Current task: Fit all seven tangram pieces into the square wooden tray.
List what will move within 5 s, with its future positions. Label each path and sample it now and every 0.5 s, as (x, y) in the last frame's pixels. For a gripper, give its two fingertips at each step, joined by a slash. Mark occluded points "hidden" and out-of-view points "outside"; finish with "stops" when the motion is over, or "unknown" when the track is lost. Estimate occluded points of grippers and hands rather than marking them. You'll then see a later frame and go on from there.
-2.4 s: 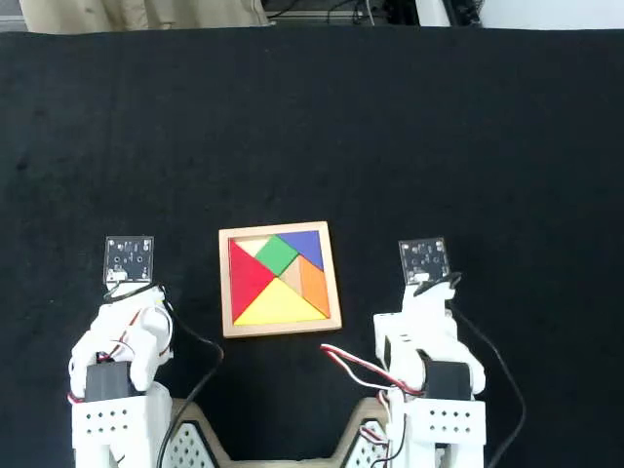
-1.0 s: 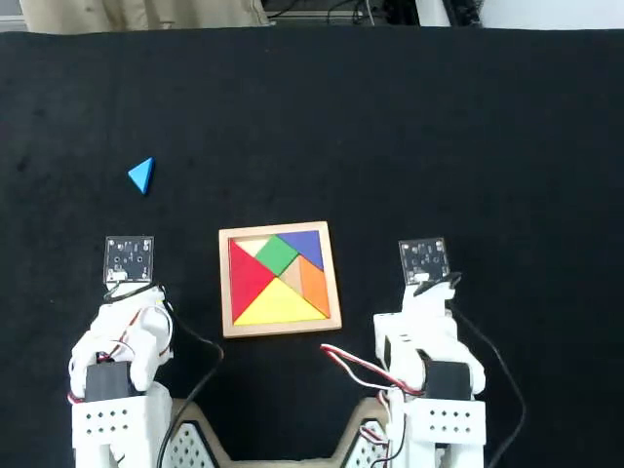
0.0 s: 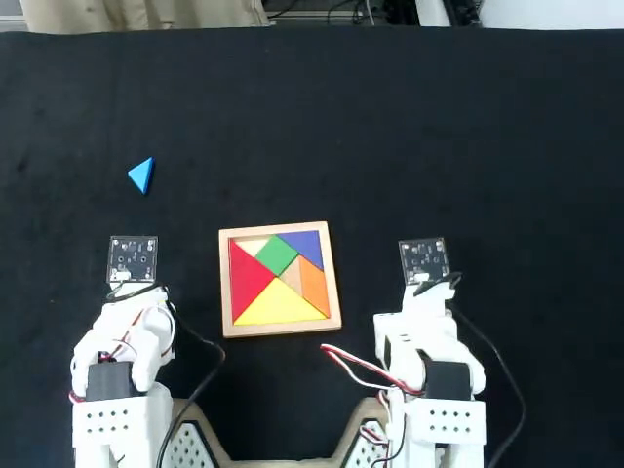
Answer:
small blue triangle: (142, 175) (142, 175) (142, 175) (142, 175) (142, 175) (142, 175) (142, 175) (142, 175) (142, 175) (143, 176) (151, 186)
left gripper: (133, 285)/(140, 285) (134, 285)/(141, 285) (129, 266)/(141, 266) (124, 246)/(141, 248) (119, 227)/(140, 229) (122, 202)/(151, 206) (124, 177)/(162, 182) (131, 173)/(168, 177) (133, 171)/(166, 178) (134, 171)/(162, 181) (141, 178)/(164, 193)
right gripper: (410, 289)/(418, 288) (410, 289)/(418, 288) (407, 289)/(415, 288) (404, 290)/(412, 289) (401, 291)/(409, 290) (393, 290)/(401, 289) (386, 290)/(393, 288) stops

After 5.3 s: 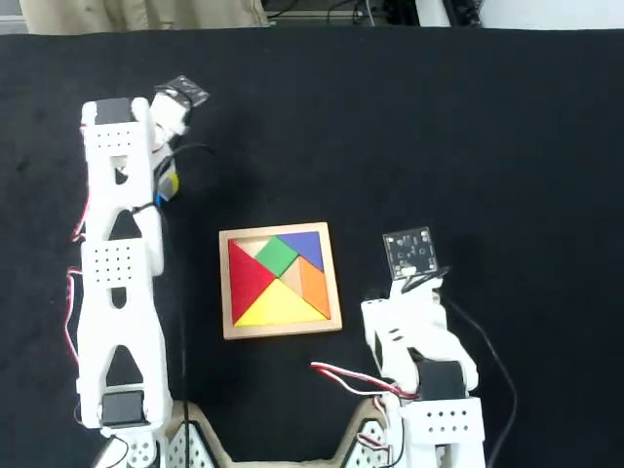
small blue triangle: (156, 192) (181, 206) (177, 209) (175, 207) (174, 203) (172, 201) (168, 203) (166, 204) (182, 213) (207, 229) (233, 245)
left gripper: (145, 182)/(166, 200) (172, 190)/(193, 202) (163, 198)/(185, 228) (160, 199)/(183, 232) (163, 195)/(184, 219) (163, 191)/(185, 213) (158, 193)/(183, 217) (157, 195)/(180, 219) (171, 207)/(193, 222) (192, 227)/(216, 229) (214, 247)/(239, 236)

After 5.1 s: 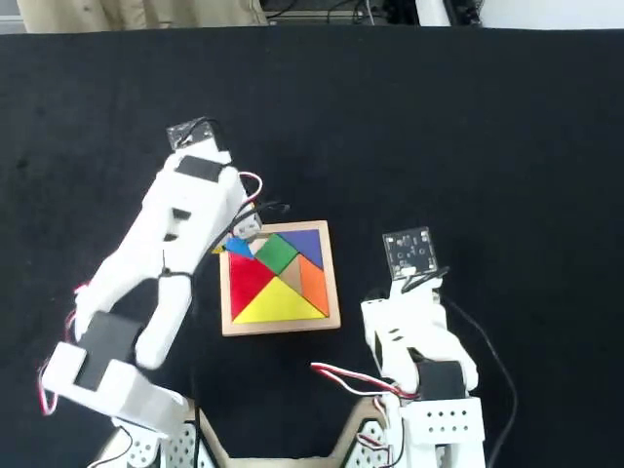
small blue triangle: (238, 248) (249, 259) (256, 267) (257, 272) (272, 276) (271, 262) (270, 248) (264, 245) (256, 244) stops
left gripper: (218, 251)/(244, 237) (229, 260)/(255, 246) (237, 268)/(265, 260) (244, 282)/(263, 313) (255, 278)/(261, 309) (255, 265)/(260, 293) (255, 252)/(260, 276) (249, 244)/(252, 263) (241, 237)/(242, 251) (245, 227)/(245, 240) (196, 193)/(201, 203)

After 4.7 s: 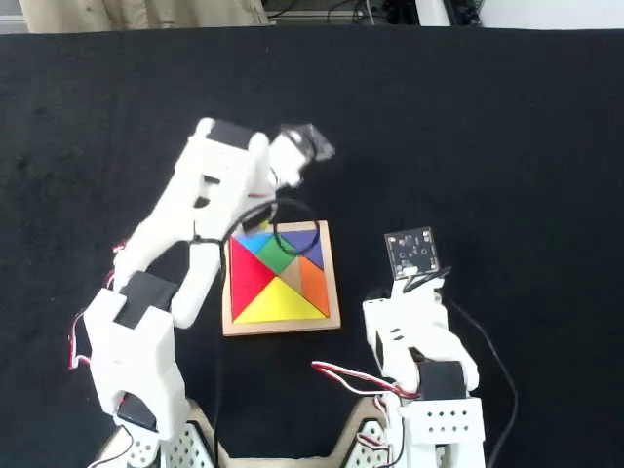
left gripper: (248, 220)/(248, 232) (161, 175)/(170, 183) (103, 227)/(113, 231) (83, 238)/(91, 238) (109, 243)/(118, 242) (125, 274)/(135, 274) (124, 288)/(133, 287) stops
right gripper: (385, 290)/(393, 288) (385, 290)/(393, 288) (384, 284)/(392, 282) (391, 246)/(399, 245) (405, 227)/(413, 226) (391, 268)/(400, 267) (410, 289)/(418, 288) stops

